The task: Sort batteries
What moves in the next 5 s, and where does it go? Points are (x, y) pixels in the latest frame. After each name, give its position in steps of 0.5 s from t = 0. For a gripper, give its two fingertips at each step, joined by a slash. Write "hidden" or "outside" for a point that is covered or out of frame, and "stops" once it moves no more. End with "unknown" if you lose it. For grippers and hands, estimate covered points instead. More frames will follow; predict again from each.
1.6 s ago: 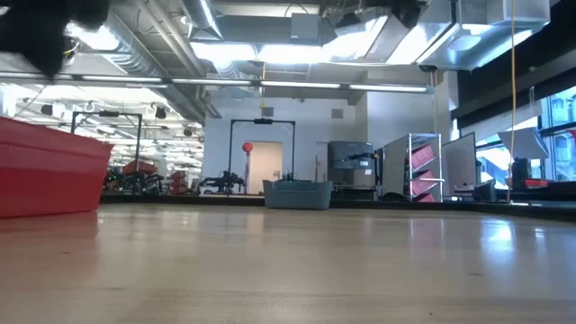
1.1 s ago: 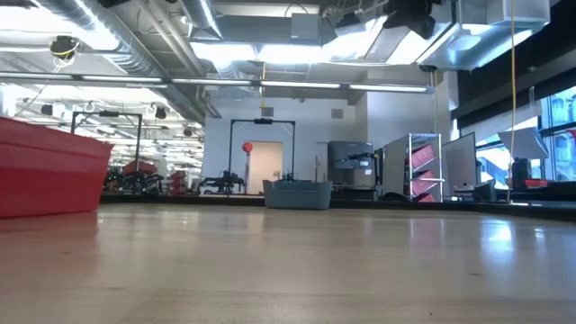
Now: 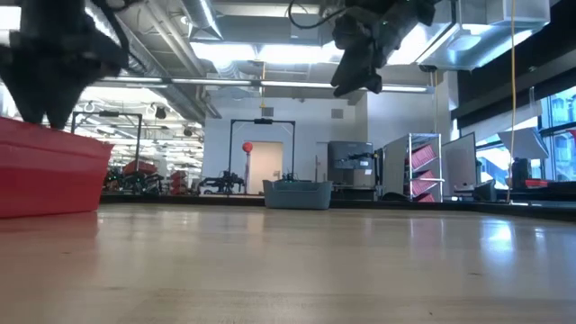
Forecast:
red plastic bin: (43, 167) (72, 170) (116, 173) (181, 180) (195, 181) (198, 182) stops
red plastic bin: hidden hidden hidden hidden hidden hidden hidden hidden (563, 180) (513, 178) (443, 181)
robot's left gripper: (36, 124)/(58, 125) (92, 157)/(93, 157) (194, 171)/(194, 171) (226, 177)/(227, 177) (228, 178)/(236, 175) (230, 137)/(245, 128) (213, 89)/(225, 76) (203, 82)/(212, 69) stops
robot's right gripper: (331, 85)/(335, 95) (342, 85)/(345, 96) (326, 73)/(330, 86) (302, 40)/(306, 56) (297, 25)/(299, 42) outside/(342, 3) outside outside outside (426, 158)/(429, 159) (378, 156)/(381, 158)

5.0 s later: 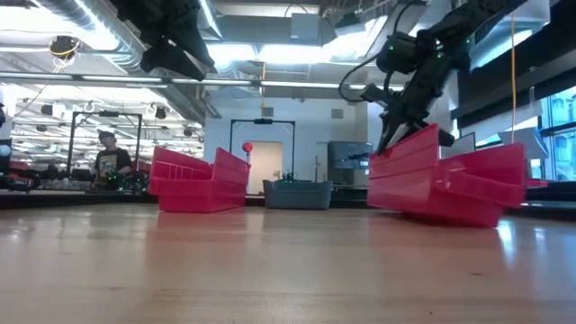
red plastic bin: (443, 181) (401, 183) (360, 185) (353, 185) (354, 185) (354, 185) (354, 185) (351, 185) (346, 186) (340, 186) (340, 186)
grey plastic tub: (297, 194) (289, 194) (281, 194) stops
robot's left gripper: (203, 79)/(212, 66) (204, 79)/(214, 66) (203, 80)/(214, 67) (199, 84)/(212, 72) (152, 123)/(167, 118) (163, 165)/(166, 165) (194, 169)/(195, 168) (183, 167)/(184, 167) (200, 182)/(201, 181) (202, 178)/(203, 178) (183, 138)/(184, 138)
robot's right gripper: (378, 156)/(381, 158) (341, 166)/(344, 168) (312, 166)/(314, 168) (308, 150)/(321, 161) (385, 135)/(397, 139) (388, 172)/(388, 173) (372, 174)/(373, 175) (376, 171)/(377, 172) (355, 184)/(355, 184) (356, 183)/(357, 184) (398, 139)/(398, 139)

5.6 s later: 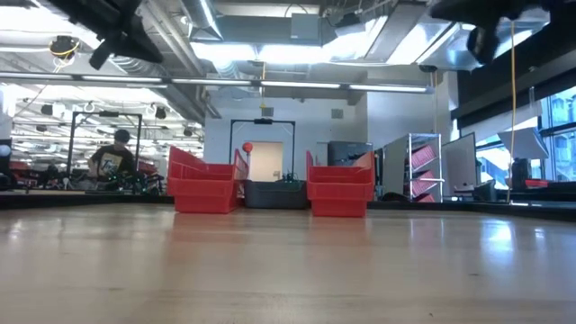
robot's left gripper: (164, 62)/(165, 61) (152, 70)/(153, 69) (152, 71)/(152, 70) (151, 67)/(152, 67) (119, 39)/(119, 39) (171, 72)/(171, 71) (160, 71)/(159, 69) (145, 77)/(143, 75) stops
robot's right gripper: (428, 12)/(428, 14) (485, 20)/(485, 20) (453, 67)/(453, 67) (441, 100)/(441, 100) (437, 112)/(437, 114) (437, 114)/(437, 116) (437, 114)/(437, 116) (437, 114)/(437, 116) (437, 114)/(437, 116) (437, 114)/(437, 116) (458, 89)/(456, 90)

